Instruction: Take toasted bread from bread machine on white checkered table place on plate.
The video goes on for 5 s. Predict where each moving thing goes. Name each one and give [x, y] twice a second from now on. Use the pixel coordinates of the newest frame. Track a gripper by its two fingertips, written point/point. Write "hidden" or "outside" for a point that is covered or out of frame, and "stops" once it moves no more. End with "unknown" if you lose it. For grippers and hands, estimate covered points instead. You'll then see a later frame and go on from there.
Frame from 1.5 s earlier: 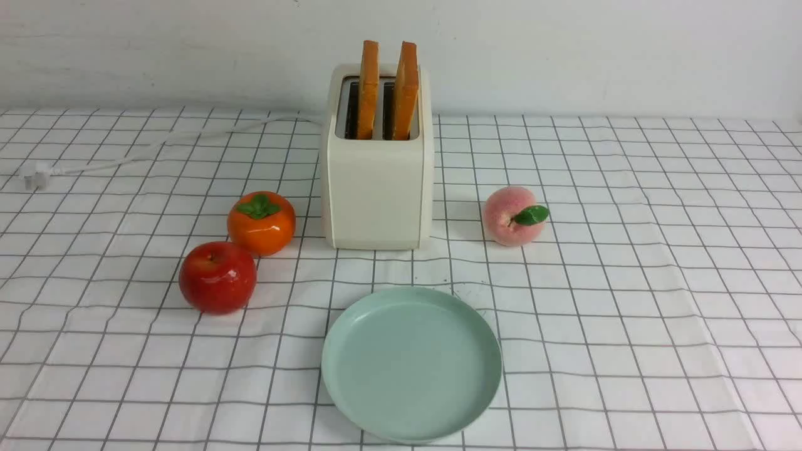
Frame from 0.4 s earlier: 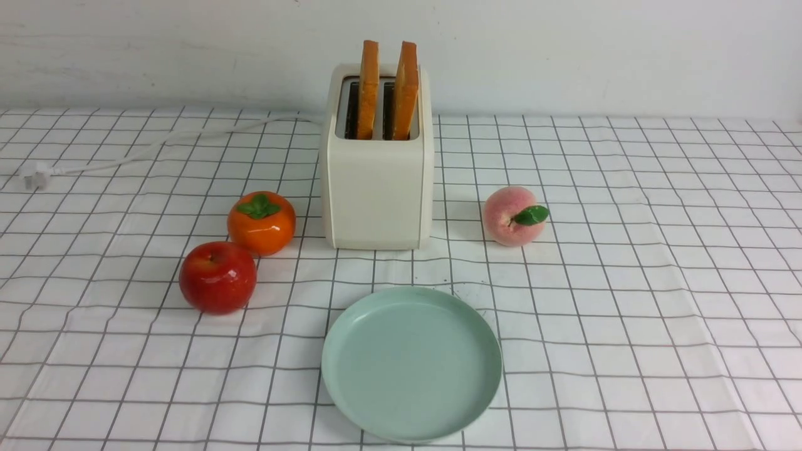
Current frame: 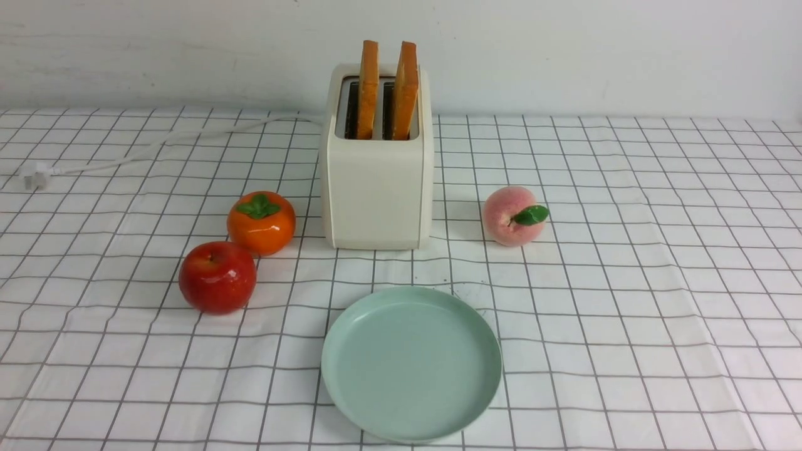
slice of toast: [367, 99] [367, 99] [367, 99] [367, 99] [367, 99] [367, 99] [360, 46] [375, 142] [472, 347] [431, 357] [445, 352]
robot's left gripper: outside outside [114, 304]/[114, 304] [332, 105]/[333, 105] [354, 82]/[400, 86] [355, 73]/[389, 77] [365, 31]/[373, 32] outside [457, 288]/[465, 290] [414, 296]/[420, 295] [422, 301]/[428, 300]

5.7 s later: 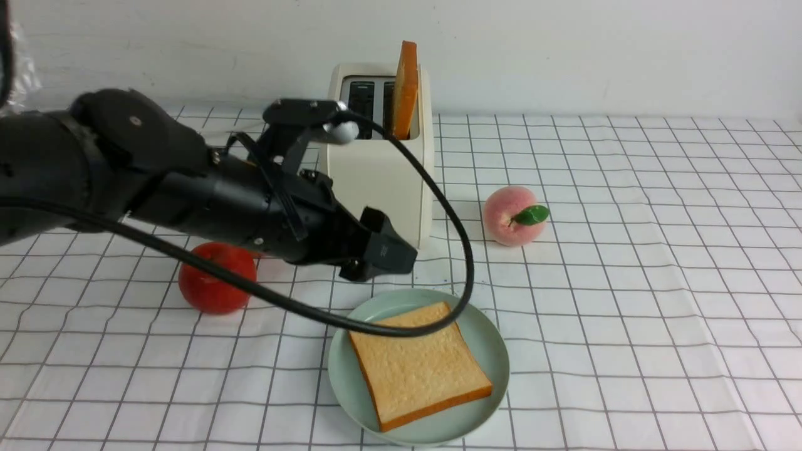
slice of toast: [405, 99] [405, 99] [405, 99] [405, 99] [404, 98] [404, 98] [405, 133] [407, 220] [410, 307] [379, 328] [387, 312]
robot's left gripper: [363, 247]/[412, 263] [337, 136]/[337, 136] [190, 186]/[190, 186] [141, 216]/[141, 216] [141, 228]/[141, 228] [141, 229]/[141, 229] [141, 229]/[141, 229] [144, 247]/[144, 247] [155, 256]/[155, 256] stops
robot's right gripper: outside outside outside [490, 186]/[517, 182] [393, 79]/[421, 81] [383, 81]/[418, 82] [402, 71]/[412, 70] outside [524, 249]/[535, 246] [383, 293]/[391, 292] [418, 296]/[425, 297]

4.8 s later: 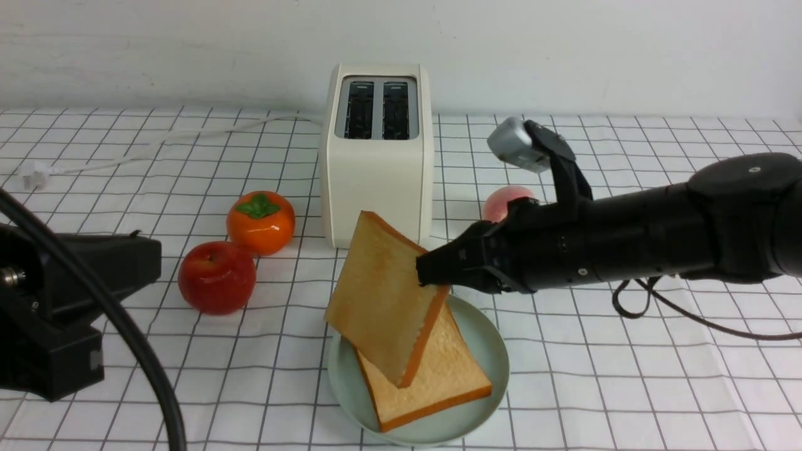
slice of toast: [387, 298] [386, 333] [405, 349] [412, 357] stops
robot's left gripper: [156, 256]/[156, 256] [156, 256]/[156, 256] [157, 256]/[157, 256] [156, 252]/[156, 252] [93, 242]/[93, 242] [68, 433]/[68, 433] outside outside outside outside [69, 430]/[69, 430]
robot's right gripper: [417, 272]/[424, 272] [418, 300]/[424, 300] [432, 310]/[452, 307] [477, 274]/[512, 264] [757, 280]/[757, 280] outside outside outside outside stops

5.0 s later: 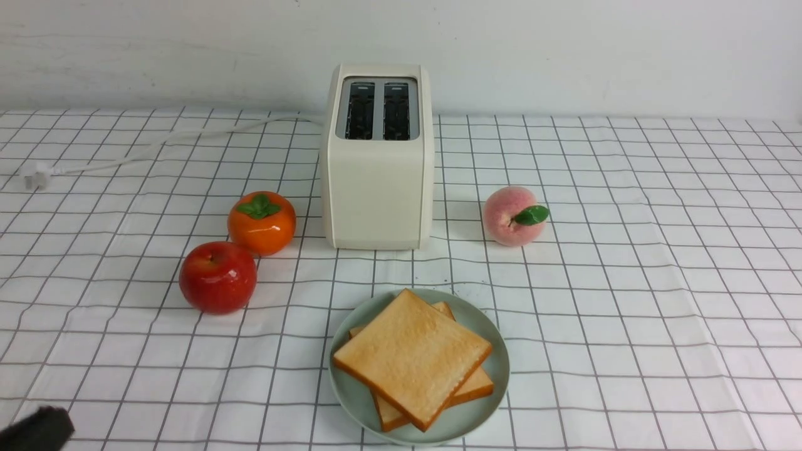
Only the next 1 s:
robot's left gripper: [69, 430]/[69, 430] outside outside

